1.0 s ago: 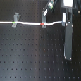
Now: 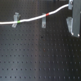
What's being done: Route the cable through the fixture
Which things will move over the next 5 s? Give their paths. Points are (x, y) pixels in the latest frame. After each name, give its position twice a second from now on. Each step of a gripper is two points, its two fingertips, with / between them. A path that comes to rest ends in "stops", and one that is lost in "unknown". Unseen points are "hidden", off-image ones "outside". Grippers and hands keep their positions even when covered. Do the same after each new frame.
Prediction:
white cable with colored bands: (40, 17) (41, 19) (42, 20) (43, 19) (42, 21) (42, 22) (42, 22) (42, 22) (41, 23) (42, 23) (43, 22)
robot gripper: (69, 9)/(71, 9) (70, 12)/(71, 12) (70, 14)/(71, 14) (70, 13)/(72, 14) (69, 15)/(70, 15) (67, 19)/(69, 19) (66, 19)/(68, 20) (65, 19)/(67, 20) (64, 21)/(65, 21) (64, 20)/(65, 20) (63, 16)/(65, 16)

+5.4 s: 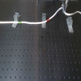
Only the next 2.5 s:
white cable with colored bands: (43, 22) (44, 21) (44, 21) (44, 21) (45, 22) (45, 22)
robot gripper: (63, 13)/(64, 13) (64, 13)/(65, 13) (65, 13)/(66, 13) (65, 16)/(66, 16) (65, 17)/(67, 17) (65, 18)/(66, 18)

